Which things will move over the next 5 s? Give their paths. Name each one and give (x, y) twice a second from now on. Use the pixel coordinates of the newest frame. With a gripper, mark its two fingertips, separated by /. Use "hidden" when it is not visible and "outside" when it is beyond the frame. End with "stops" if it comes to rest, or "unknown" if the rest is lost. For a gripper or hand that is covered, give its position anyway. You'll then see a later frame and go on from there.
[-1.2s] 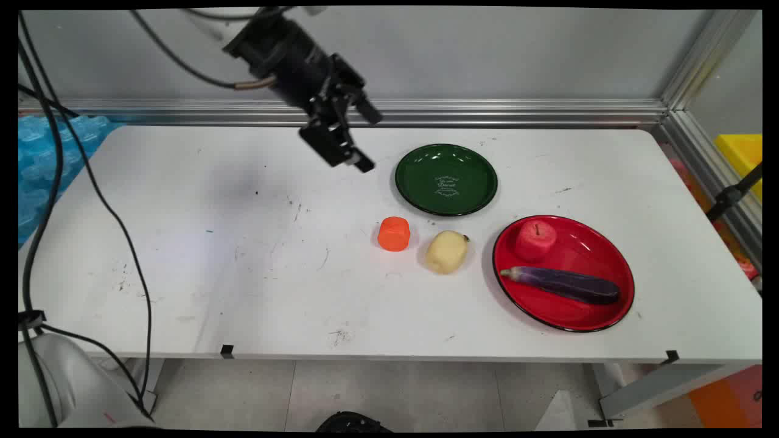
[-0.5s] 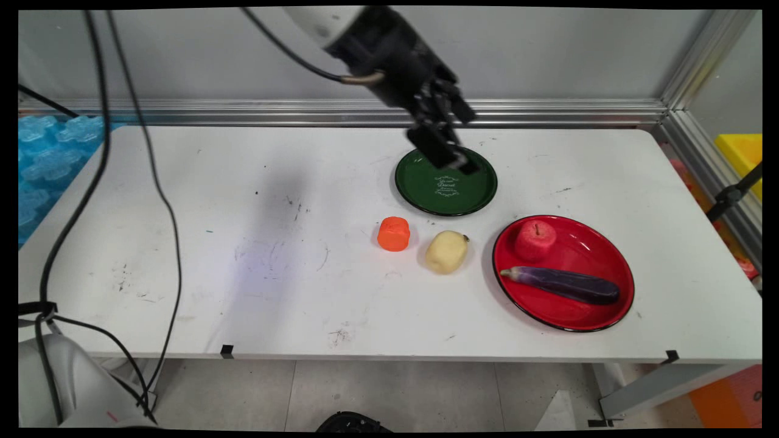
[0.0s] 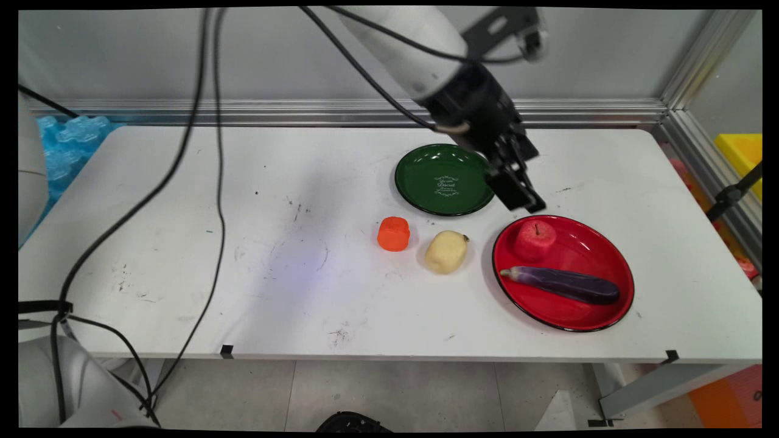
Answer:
purple eggplant: (565, 285) (565, 285) (565, 285) (565, 281) (565, 276) (565, 270) (536, 253) (501, 232) (453, 228) (410, 248) (397, 267)
robot gripper: (537, 208)/(532, 155) (563, 248)/(558, 196) (563, 276)/(563, 232) (559, 284)/(562, 249) (556, 280)/(560, 252) (554, 277)/(559, 255) (525, 260)/(531, 240) (489, 240)/(497, 221) (440, 235)/(449, 217) (394, 256)/(404, 238) (382, 276)/(393, 255)

